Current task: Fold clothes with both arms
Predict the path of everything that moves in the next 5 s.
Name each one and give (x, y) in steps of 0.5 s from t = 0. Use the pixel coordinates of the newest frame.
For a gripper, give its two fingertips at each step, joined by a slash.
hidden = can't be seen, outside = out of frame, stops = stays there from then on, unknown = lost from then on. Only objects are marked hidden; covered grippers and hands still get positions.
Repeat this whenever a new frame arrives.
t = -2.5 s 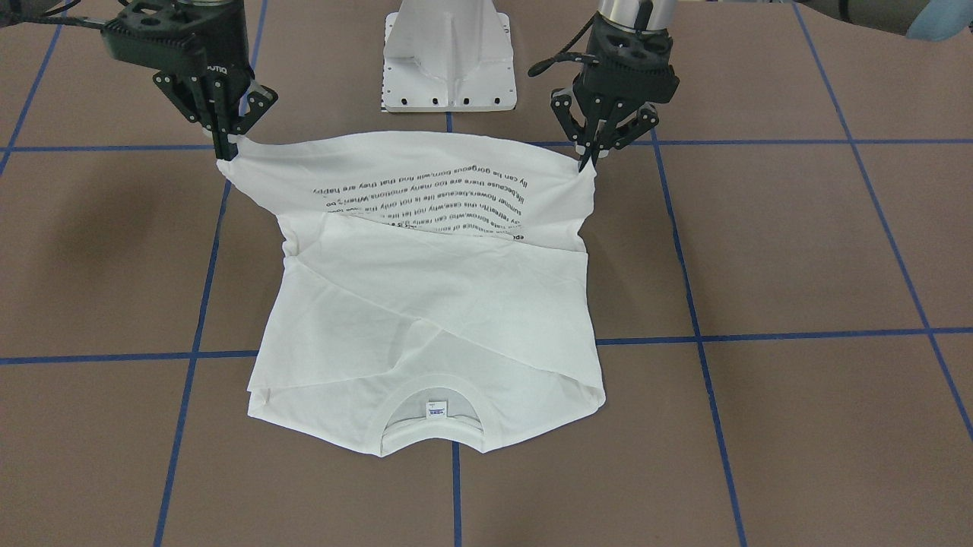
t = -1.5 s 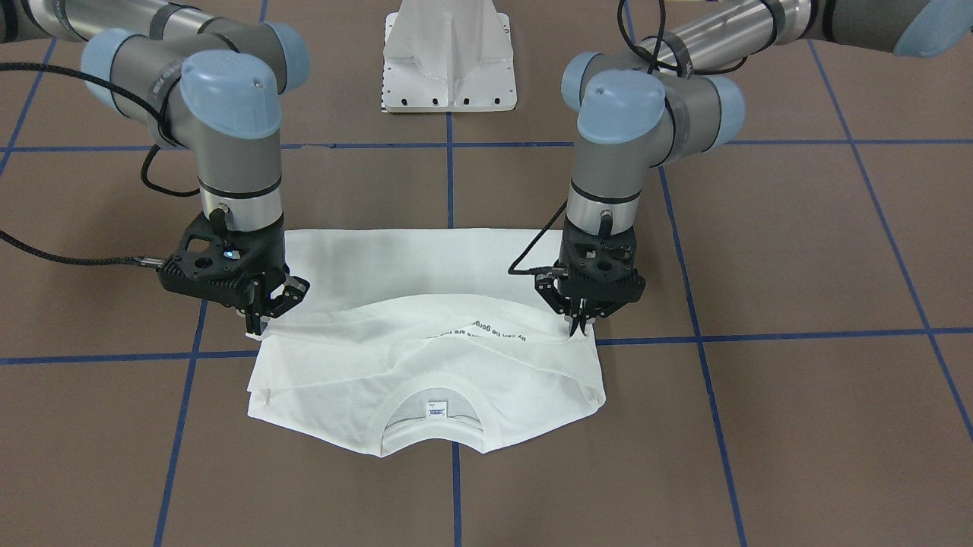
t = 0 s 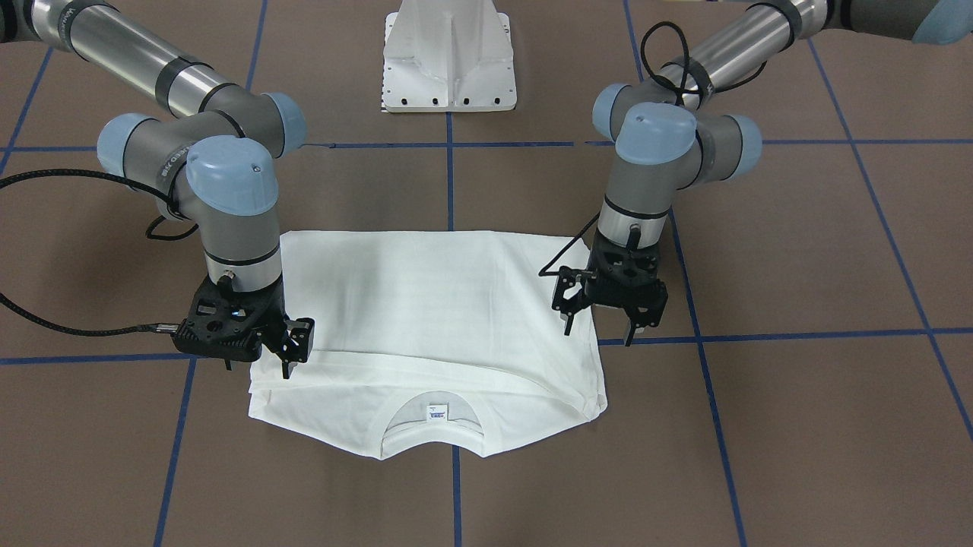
white T-shirt: (430, 334) (430, 334) (430, 334) (430, 334) (469, 343) (508, 352) (548, 361) (567, 381) (575, 391) stops
robot's left gripper: (621, 343)/(572, 334) (617, 276)/(566, 264) (605, 262)/(561, 249) (587, 259)/(567, 253) (573, 253)/(569, 251) (595, 266)/(594, 265) (722, 362)/(721, 362) (752, 466)/(750, 466) (758, 483)/(722, 474) (763, 444)/(696, 425) (738, 430)/(674, 412)
robot's right gripper: (283, 375)/(239, 368) (298, 362)/(234, 354) (300, 361)/(236, 352) (302, 359)/(238, 351) (303, 359)/(239, 351) (307, 356)/(244, 348) (315, 351)/(252, 344) (336, 337)/(275, 331) (370, 323)/(311, 314) (435, 323)/(380, 313) (464, 333)/(416, 324)

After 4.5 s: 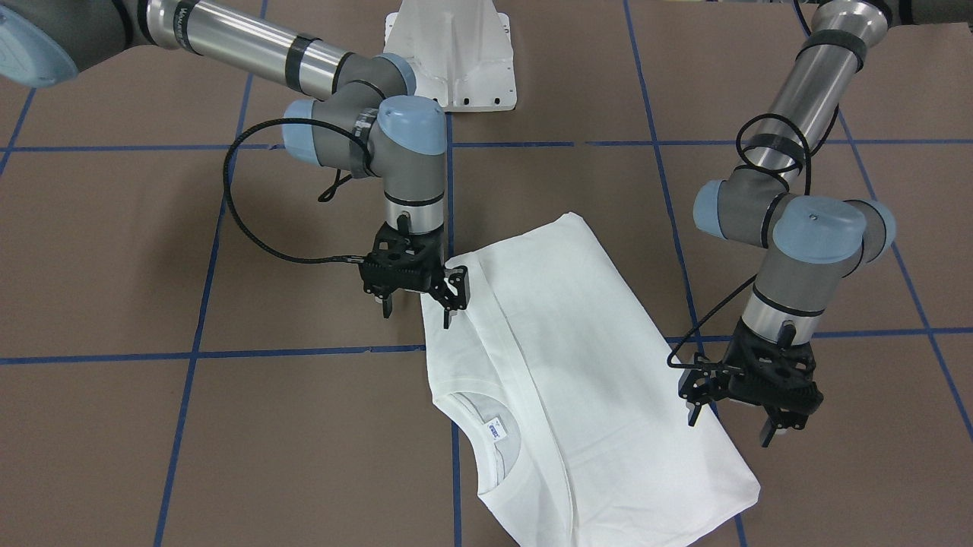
white T-shirt: (575, 391) (575, 391) (575, 391) (575, 391) (575, 391) (575, 391) (575, 391) (568, 388) (552, 380) (527, 365) (499, 348)
robot's left gripper: (760, 443)/(694, 423) (737, 430)/(674, 412) (736, 429)/(673, 411) (736, 429)/(673, 411) (735, 428)/(672, 411) (734, 428)/(671, 410) (734, 427)/(671, 409) (737, 422)/(674, 404) (733, 419)/(670, 401) stops
robot's right gripper: (441, 325)/(386, 315) (464, 333)/(417, 324) (460, 331)/(419, 323) (459, 330)/(421, 324) (457, 330)/(420, 323) (455, 329)/(420, 323) (450, 328)/(427, 324) (439, 320)/(437, 320) (423, 316)/(422, 316) (361, 261)/(360, 261) (370, 212)/(369, 212)

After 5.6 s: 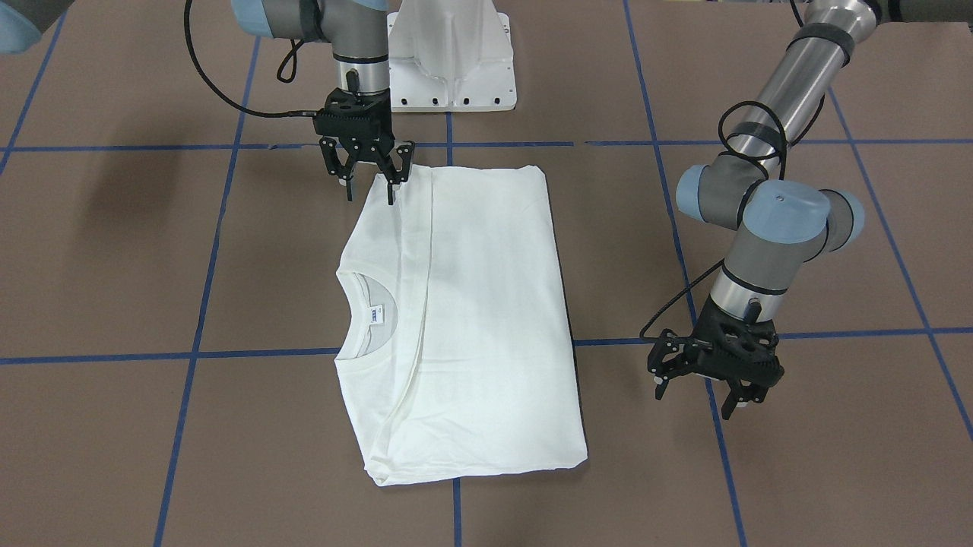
robot's right gripper: (387, 205)/(357, 202) (415, 240)/(359, 229) (440, 318)/(384, 301) (433, 357)/(380, 340) (419, 350)/(367, 334) (403, 344)/(351, 331) (399, 344)/(346, 331) (391, 343)/(338, 331) (341, 330)/(287, 320) (328, 321)/(270, 313) (386, 280)/(329, 270)

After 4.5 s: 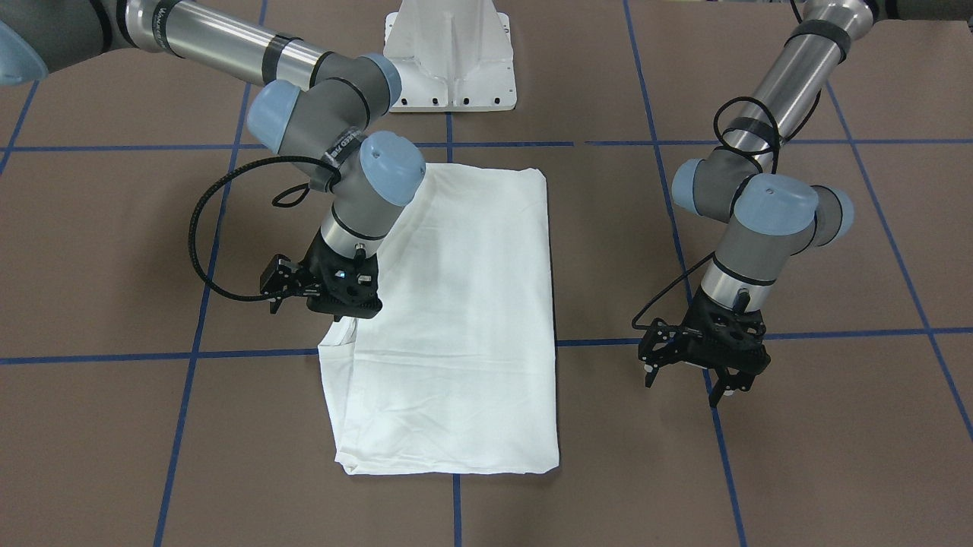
robot's left gripper: (709, 403)/(650, 384) (708, 403)/(649, 384) (707, 402)/(649, 384) (706, 402)/(648, 383) (705, 401)/(646, 382) (697, 397)/(638, 377) (687, 352)/(631, 331) (650, 256)/(603, 236) (586, 203)/(545, 190) (558, 183)/(519, 170) (545, 182)/(506, 169)
robot's right gripper: (331, 319)/(274, 311) (391, 276)/(335, 265) (421, 235)/(371, 223) (413, 221)/(365, 207) (375, 209)/(328, 192) (339, 185)/(287, 169) (353, 164)/(297, 160) (347, 162)/(297, 160) (357, 150)/(315, 147) stops

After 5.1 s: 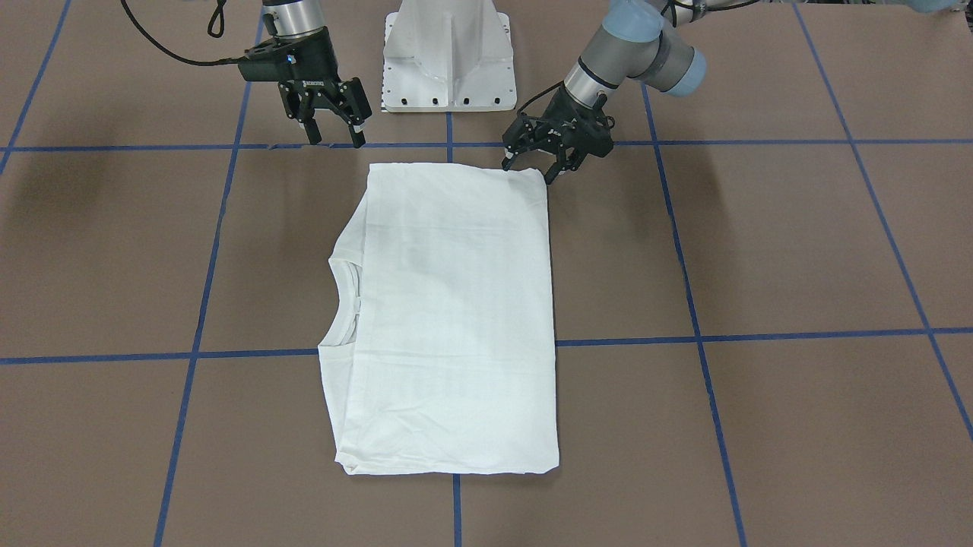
robot's left gripper: (544, 183)/(505, 170) (546, 184)/(506, 172) (546, 185)/(507, 173) (534, 186)/(514, 180) (522, 182)/(521, 181) stops
robot's right gripper: (360, 149)/(319, 146) (360, 149)/(319, 146) (360, 149)/(319, 146) (360, 150)/(319, 147) (366, 147)/(325, 145) (387, 157)/(352, 150) (400, 169)/(372, 156) (401, 180)/(374, 167) (404, 184)/(377, 170) (407, 187)/(380, 173) (407, 188)/(389, 178)

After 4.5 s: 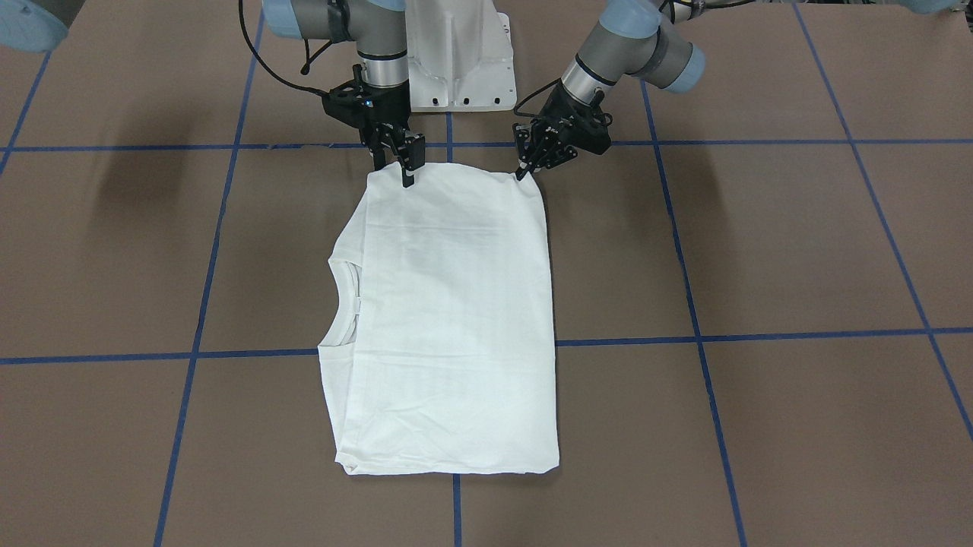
white T-shirt: (445, 324) (445, 324) (445, 324) (445, 299) (445, 252) (445, 208) (444, 232) (443, 256) (443, 274) stops
robot's left gripper: (520, 180)/(519, 180) (520, 180)/(519, 180) (519, 179)/(517, 178) (513, 169)/(511, 168) (507, 115)/(505, 114) (512, 70)/(510, 70) (512, 102)/(510, 101) (518, 199)/(515, 198) (524, 284)/(522, 284) (530, 308)/(528, 307) (547, 312)/(529, 309)
robot's right gripper: (408, 187)/(381, 173) (406, 188)/(390, 179) (404, 189)/(392, 182) (396, 187)/(395, 186) (386, 129)/(385, 128) (370, 85)/(369, 85) (369, 107)/(368, 106) (376, 169)/(374, 168) (375, 251)/(374, 250) (385, 289)/(383, 288) (387, 298)/(376, 292)

